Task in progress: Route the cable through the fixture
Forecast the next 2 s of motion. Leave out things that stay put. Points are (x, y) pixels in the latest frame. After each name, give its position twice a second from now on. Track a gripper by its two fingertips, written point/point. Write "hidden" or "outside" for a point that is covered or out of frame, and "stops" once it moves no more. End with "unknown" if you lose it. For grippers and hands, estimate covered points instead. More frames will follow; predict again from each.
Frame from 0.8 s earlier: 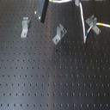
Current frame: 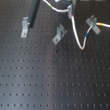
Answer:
white cable with colored bands: (76, 35) (70, 34) (68, 35) (67, 35) (66, 34)
robot gripper: (70, 19)/(72, 18) (63, 19)/(65, 19) (60, 23)/(63, 22) (59, 24)/(61, 23) (58, 24)/(60, 23)

